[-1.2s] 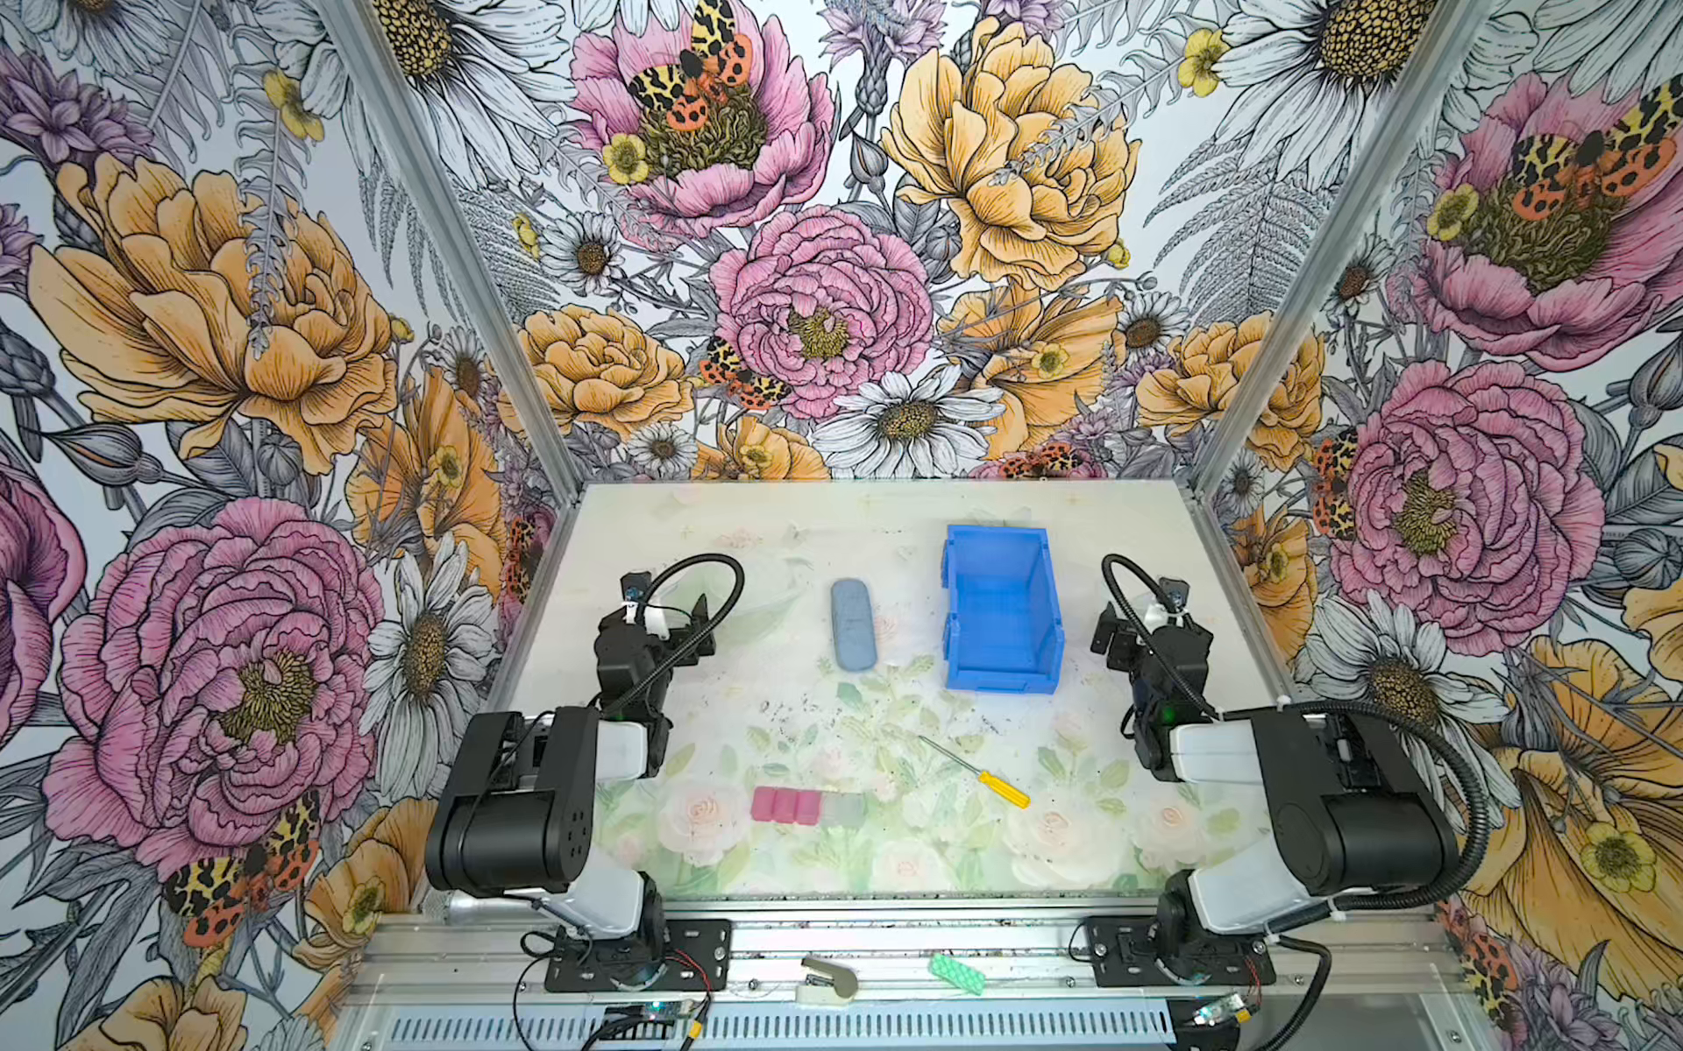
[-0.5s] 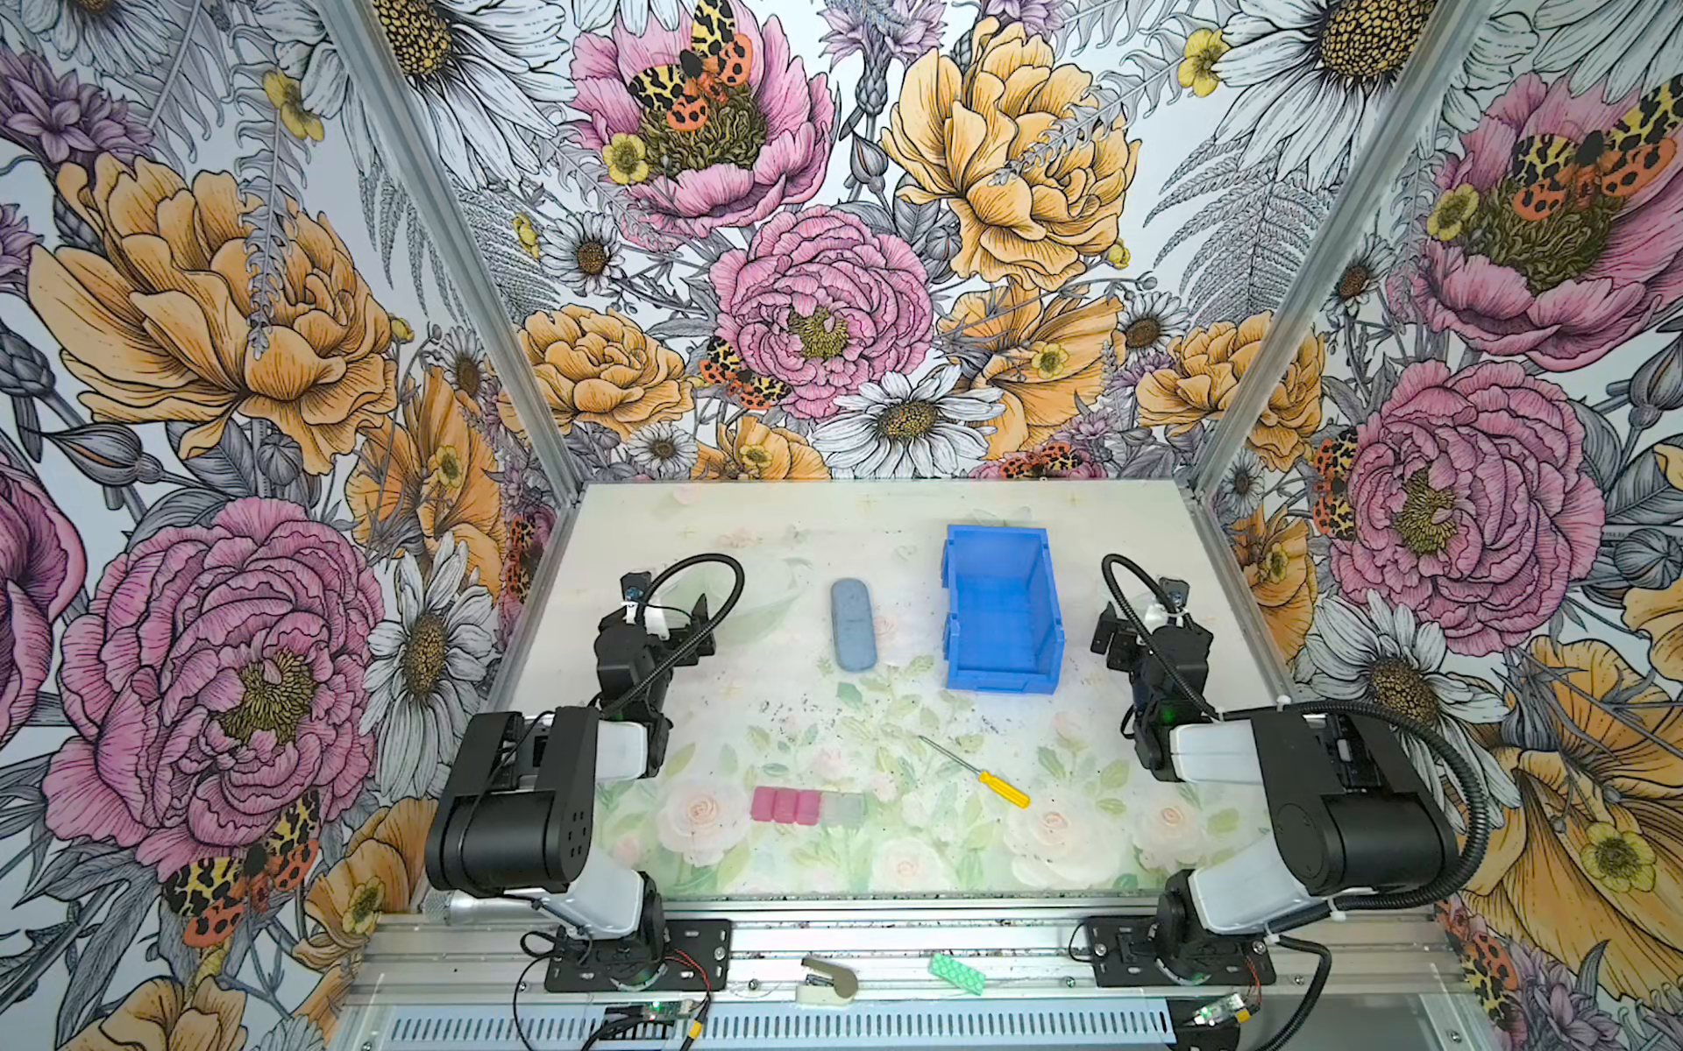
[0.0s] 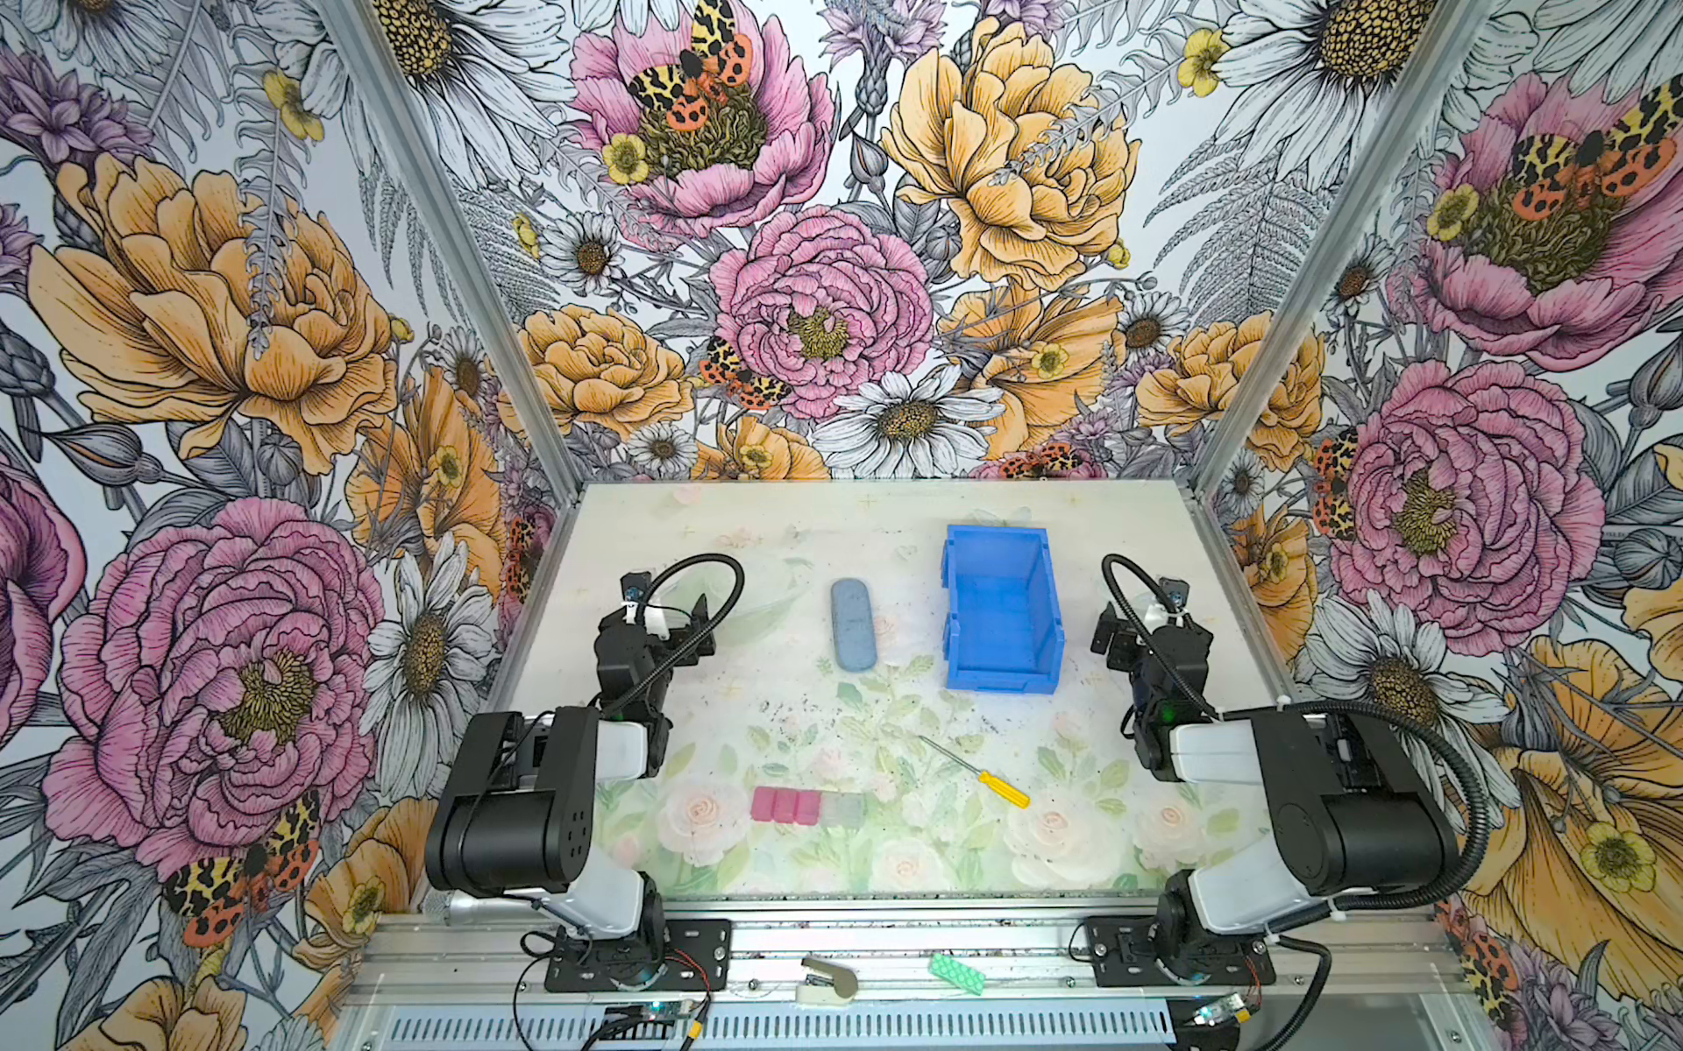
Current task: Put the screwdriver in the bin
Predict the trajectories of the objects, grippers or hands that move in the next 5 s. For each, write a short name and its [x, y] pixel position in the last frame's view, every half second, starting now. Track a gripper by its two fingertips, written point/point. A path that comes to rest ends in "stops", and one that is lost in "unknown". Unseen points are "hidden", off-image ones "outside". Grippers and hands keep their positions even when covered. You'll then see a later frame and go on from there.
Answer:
yellow-handled screwdriver: [978, 772] [978, 772] [978, 772] [978, 772] [978, 772] [978, 772] [978, 772] [978, 771] [980, 764] [977, 750] [986, 689]
left gripper: [642, 602]/[705, 596] [640, 599]/[700, 597] [648, 585]/[695, 603] [714, 594]/[732, 627] [794, 620]/[781, 663] [844, 646]/[818, 691] [846, 646]/[818, 691] [847, 646]/[818, 691] [847, 646]/[818, 691] [852, 648]/[822, 693] [886, 653]/[848, 695]
right gripper: [1107, 607]/[1167, 607] [1111, 602]/[1167, 597] [1112, 613]/[1145, 584] [1058, 671]/[1072, 632] [1000, 736]/[999, 692] [991, 793]/[997, 751] [989, 805]/[999, 767] [994, 801]/[1003, 775] [989, 797]/[1005, 783] [980, 783]/[999, 772] [985, 721]/[1003, 715]

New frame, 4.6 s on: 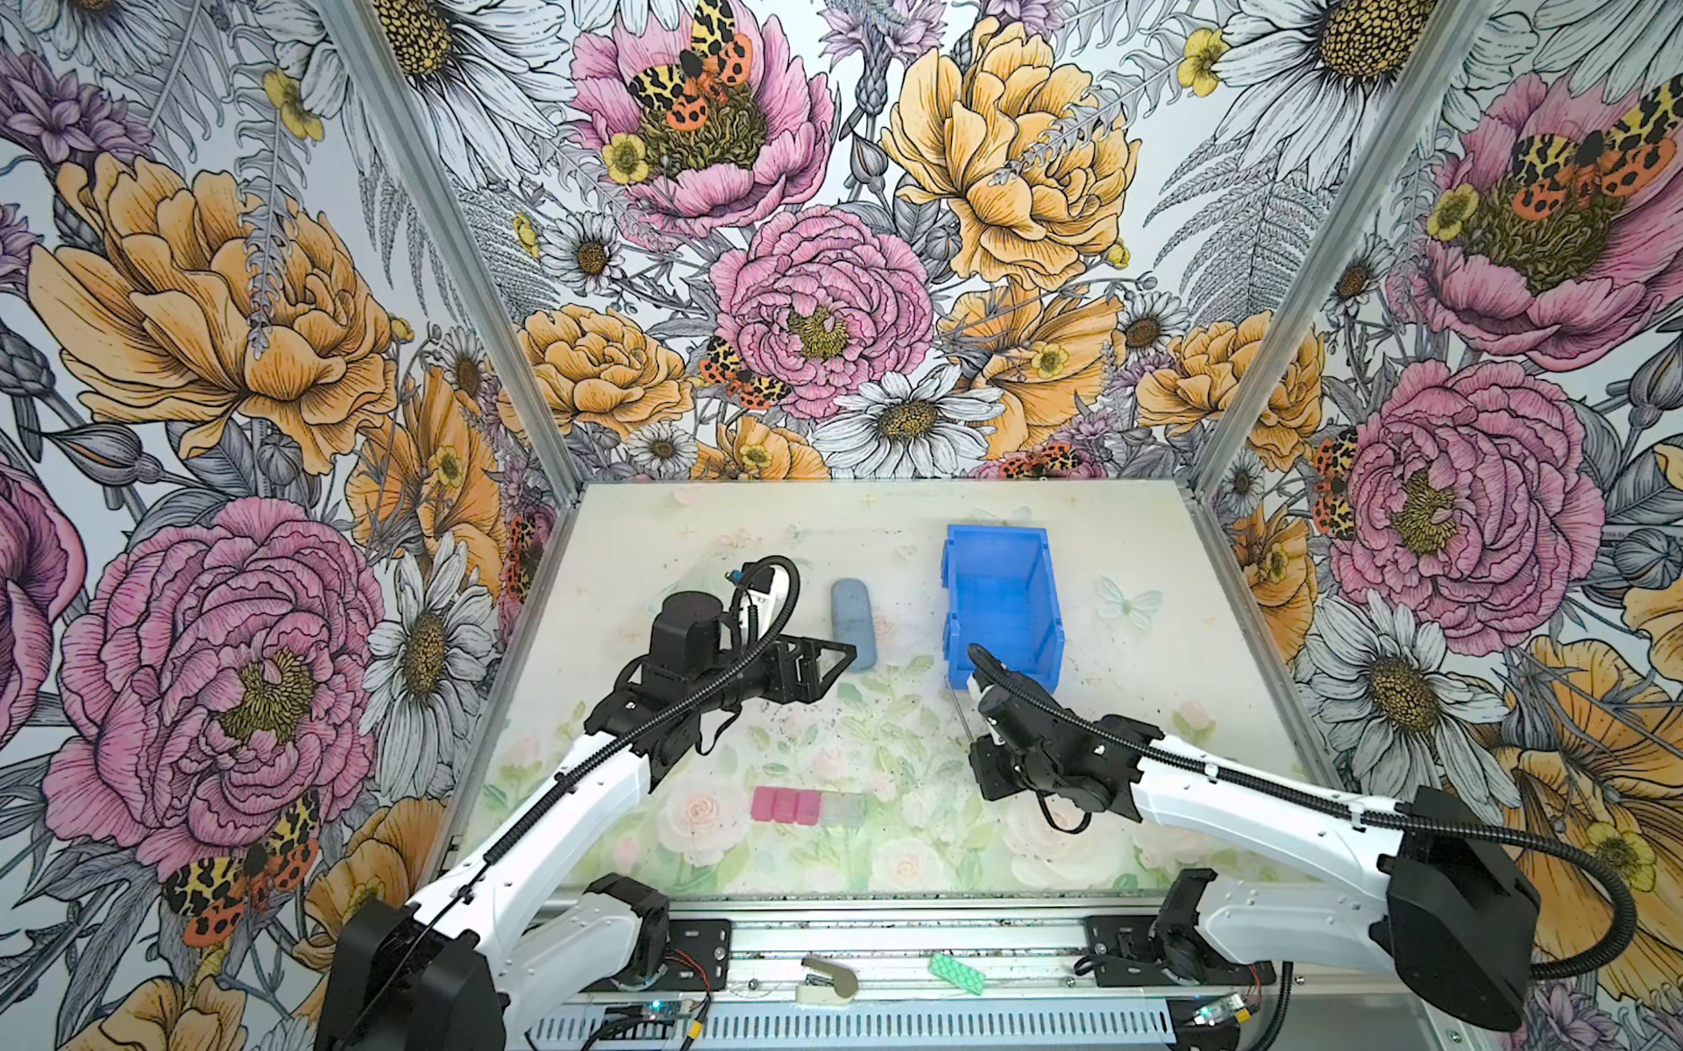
yellow-handled screwdriver: [976, 746] [989, 667] [998, 619] [1001, 612] [999, 616] [995, 623] [988, 628] stops
left gripper: [855, 649]/[823, 694] [898, 654]/[857, 695] [942, 667]/[897, 704] [968, 675]/[924, 710] [969, 673]/[931, 707] [964, 674]/[929, 708] [948, 667]/[917, 705] [876, 628]/[858, 673] [712, 621]/[748, 638] [631, 612]/[692, 614] [626, 609]/[691, 606]
right gripper: [978, 778]/[997, 767] [987, 701]/[1005, 695] [991, 650]/[1011, 648] [993, 637]/[1014, 637] [990, 637]/[1013, 637] [984, 638]/[1011, 638] [982, 634]/[1013, 632] [1010, 608]/[1031, 579] [1088, 657]/[1118, 631] [1117, 629]/[1173, 624] [1109, 604]/[1170, 604]

